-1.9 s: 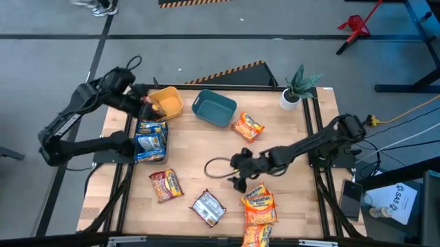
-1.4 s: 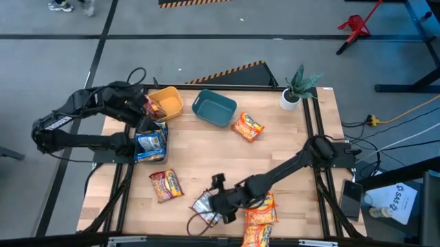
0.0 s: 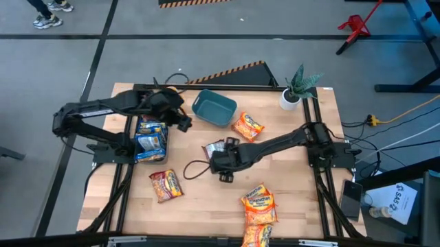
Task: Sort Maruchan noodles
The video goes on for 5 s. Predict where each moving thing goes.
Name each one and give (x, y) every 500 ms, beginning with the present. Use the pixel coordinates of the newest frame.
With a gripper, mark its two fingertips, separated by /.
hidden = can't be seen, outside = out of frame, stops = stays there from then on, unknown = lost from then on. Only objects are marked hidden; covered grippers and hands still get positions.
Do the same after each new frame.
dark red ramen packet: (217, 154) (217, 155) (217, 155) (217, 155) (216, 156) (214, 158) (214, 160) (207, 153) (187, 134) (167, 115) (155, 104)
robot's left gripper: (186, 123)/(192, 126) (197, 134)/(203, 138) (205, 141)/(210, 144) (205, 144)/(211, 148) (207, 148)/(213, 152) (209, 154)/(214, 156) (208, 160)/(212, 160) (211, 157)/(214, 156) (205, 116)/(207, 114) (164, 98)/(169, 97) (157, 99)/(162, 98)
robot's right gripper: (222, 166)/(225, 152) (228, 169)/(237, 158) (226, 177)/(235, 168) (225, 175)/(234, 165) (223, 170)/(231, 160) (222, 170)/(229, 159) (224, 174)/(230, 163) (237, 174)/(243, 161) (241, 169)/(247, 156) stops

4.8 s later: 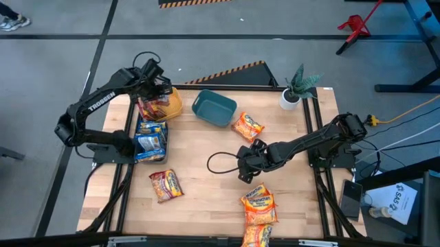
dark red ramen packet: (166, 185) (166, 185) (166, 185) (166, 185) (166, 185) (166, 185) (166, 185) (166, 185) (170, 186) (190, 180) (221, 164)
robot's left gripper: (157, 98)/(162, 97) (156, 103)/(161, 101) (159, 105)/(164, 103) (157, 105)/(163, 103) (155, 103)/(163, 102) (157, 111)/(165, 111) (148, 148)/(156, 150) (150, 184)/(158, 187) (146, 189)/(154, 190) (187, 193)/(194, 192) (217, 174)/(221, 173)
robot's right gripper: (240, 167)/(247, 154) (240, 167)/(247, 154) (240, 166)/(247, 154) (241, 166)/(247, 154) (241, 166)/(247, 154) (240, 167)/(246, 154) (239, 167)/(245, 154) (240, 168)/(245, 155) (240, 169)/(246, 156) (239, 170)/(244, 156) (228, 173)/(233, 160)

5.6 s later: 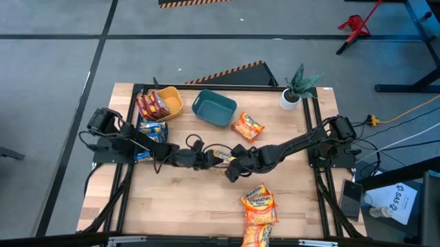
dark red ramen packet: (221, 159) (224, 160) (226, 162) (227, 163) (224, 163) (222, 164) (221, 158) (220, 147) (218, 133) (204, 104) (185, 94)
robot's left gripper: (220, 162)/(224, 161) (217, 161)/(222, 160) (210, 159)/(215, 159) (215, 155)/(220, 155) (216, 157)/(222, 157) (216, 158)/(220, 158) (220, 157)/(221, 157) (223, 142)/(223, 142) (219, 126)/(219, 126) (205, 98)/(205, 98) (181, 87)/(181, 87)
robot's right gripper: (229, 169)/(238, 161) (233, 170)/(243, 161) (241, 168)/(249, 158) (237, 168)/(245, 157) (236, 167)/(244, 156) (233, 167)/(241, 157) (238, 167)/(245, 156) (259, 163)/(267, 151) (252, 160)/(261, 150) (256, 155)/(265, 144) (257, 154)/(266, 143)

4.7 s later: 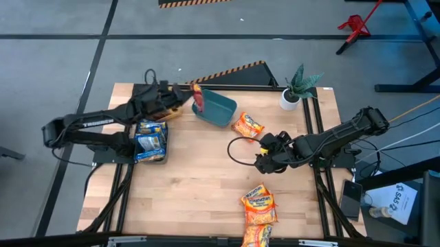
dark red ramen packet: (197, 97) (177, 91) (168, 93) (165, 99) (164, 103) (165, 104) (167, 103) (171, 101) (175, 100) stops
robot's left gripper: (195, 91)/(195, 91) (176, 85)/(176, 85) (167, 84)/(167, 84) (164, 89)/(164, 89) (168, 95)/(168, 95) (165, 95)/(165, 95) (164, 95)/(166, 92) (168, 90)/(170, 88) (153, 74)/(149, 74) (144, 81)/(139, 83) (148, 83)/(144, 84)
robot's right gripper: (257, 155)/(266, 144) (257, 154)/(266, 143) (257, 154)/(266, 143) (256, 153)/(266, 142) (256, 152)/(266, 142) (256, 152)/(266, 141) (256, 152)/(266, 141) (254, 148)/(264, 137) (222, 128)/(230, 120) (204, 124)/(212, 115) (201, 123)/(210, 114)

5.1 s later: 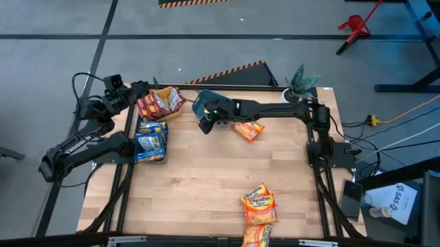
robot's left gripper: (148, 82)/(144, 84) (150, 82)/(146, 84) (155, 82)/(152, 84) (172, 89)/(173, 89) (182, 89)/(182, 89) (183, 86)/(183, 86) (184, 94)/(184, 94) (177, 101)/(177, 101) (161, 100)/(161, 100) (176, 103)/(176, 103) (180, 110)/(181, 111)
robot's right gripper: (200, 120)/(209, 111) (195, 111)/(204, 104) (195, 97)/(195, 97) (204, 93)/(204, 93) (225, 83)/(225, 83) (228, 86)/(228, 86) (230, 88)/(230, 88) (230, 88)/(230, 88) (231, 90)/(231, 90) (251, 125)/(252, 123) (250, 120)/(252, 119)

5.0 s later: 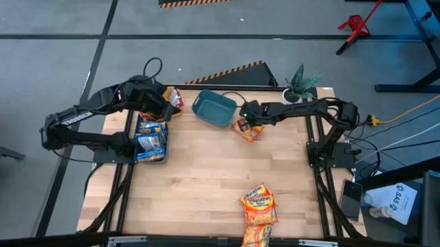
orange ramen packet: (247, 127) (236, 149) (234, 155) (234, 156) (234, 156) (234, 156) (233, 156) (233, 157) (230, 157) stops
robot's left gripper: (180, 110)/(181, 111) (182, 118)/(184, 119) (201, 132)/(202, 134) (212, 147)/(216, 150) (216, 154)/(220, 154) (214, 157)/(219, 157) (215, 155)/(221, 153) (215, 154)/(221, 153) (212, 156)/(219, 154) stops
robot's right gripper: (250, 120)/(252, 119) (235, 142)/(237, 141) (240, 149)/(242, 147) (260, 158)/(271, 151) (251, 163)/(261, 161) (249, 156)/(258, 154) (240, 158)/(249, 157) (236, 156)/(244, 155) (234, 153)/(241, 152) (234, 154)/(241, 153) (231, 151)/(238, 150)

